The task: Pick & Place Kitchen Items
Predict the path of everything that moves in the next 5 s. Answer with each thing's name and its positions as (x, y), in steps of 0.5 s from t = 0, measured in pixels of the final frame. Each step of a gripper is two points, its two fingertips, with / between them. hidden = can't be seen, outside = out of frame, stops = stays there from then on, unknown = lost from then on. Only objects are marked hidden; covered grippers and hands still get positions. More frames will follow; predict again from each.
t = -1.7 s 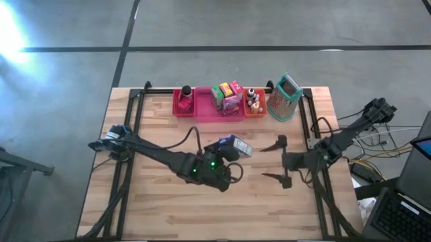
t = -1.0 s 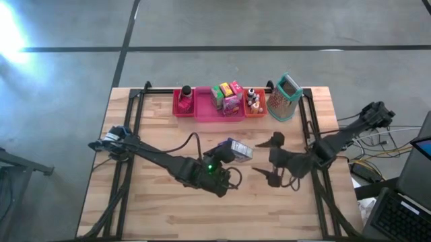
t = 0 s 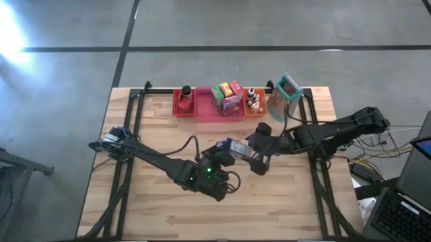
blue and pink carton: (234, 148) (233, 148) (233, 147) (233, 146) (233, 147) (234, 147) (235, 153) (236, 161) (237, 169) stops
robot's left gripper: (229, 140)/(220, 142) (230, 141)/(220, 143) (230, 140)/(221, 143) (230, 140)/(221, 143) (228, 141)/(219, 144) (225, 137)/(217, 142) (218, 148)/(215, 159) (199, 148)/(204, 162) (213, 160)/(215, 179) (220, 155)/(222, 176) (230, 159)/(232, 181)
robot's right gripper: (242, 159)/(246, 141) (238, 161)/(241, 142) (236, 157)/(240, 141) (238, 154)/(239, 146) (238, 154)/(239, 147) (238, 155)/(239, 148) (242, 154)/(243, 146) (247, 171)/(247, 164) (241, 177)/(240, 170) (235, 173)/(234, 166) (235, 173)/(234, 165)

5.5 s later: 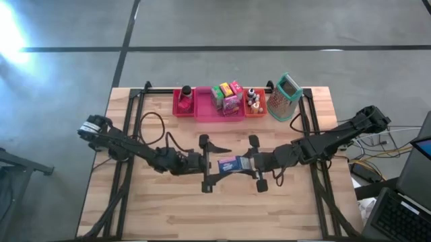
blue and pink carton: (236, 164) (235, 162) (234, 161) (235, 161) (230, 148) (222, 127) (215, 108) (211, 104) (212, 106) stops
robot's left gripper: (232, 150)/(233, 171) (233, 151)/(234, 169) (233, 156)/(234, 168) (234, 157)/(234, 167) (232, 150)/(234, 159) (227, 123)/(229, 130) (217, 103)/(219, 109) (213, 101)/(215, 106) (215, 102)/(217, 107) (216, 106)/(218, 111) (216, 106)/(218, 112)
robot's right gripper: (234, 172)/(232, 163) (232, 170)/(231, 161) (232, 167)/(231, 160) (232, 169)/(231, 157) (248, 169)/(248, 152) (262, 159)/(264, 145) (268, 147)/(272, 137) (267, 138)/(273, 126) (267, 136)/(274, 124) stops

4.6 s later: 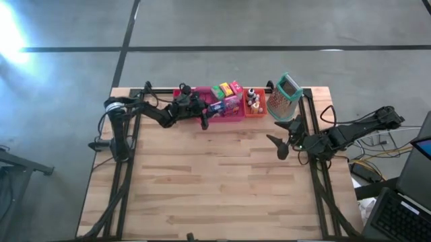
robot's left gripper: (216, 106)/(218, 111) (216, 106)/(217, 112) (215, 106)/(218, 115) (214, 103)/(218, 115) (212, 94)/(216, 106) (198, 100)/(199, 110) (191, 131)/(191, 131) (185, 136)/(185, 136) (181, 138)/(181, 138) (179, 135)/(179, 135) (179, 133)/(179, 133)
robot's right gripper: (267, 135)/(274, 123) (267, 134)/(273, 124) (268, 133)/(273, 125) (267, 134)/(274, 124) (267, 135)/(274, 123) (266, 134)/(270, 125) (269, 140)/(269, 140) (265, 138)/(265, 138) (269, 133)/(269, 133) (273, 125)/(273, 125) (273, 123)/(273, 123)

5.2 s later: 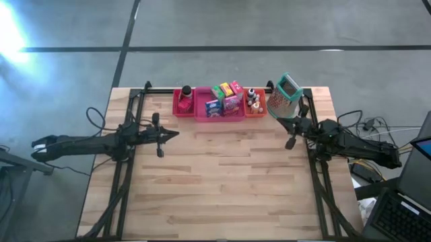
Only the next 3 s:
robot's left gripper: (179, 133)/(179, 133) (175, 135)/(175, 135) (172, 142)/(172, 142) stops

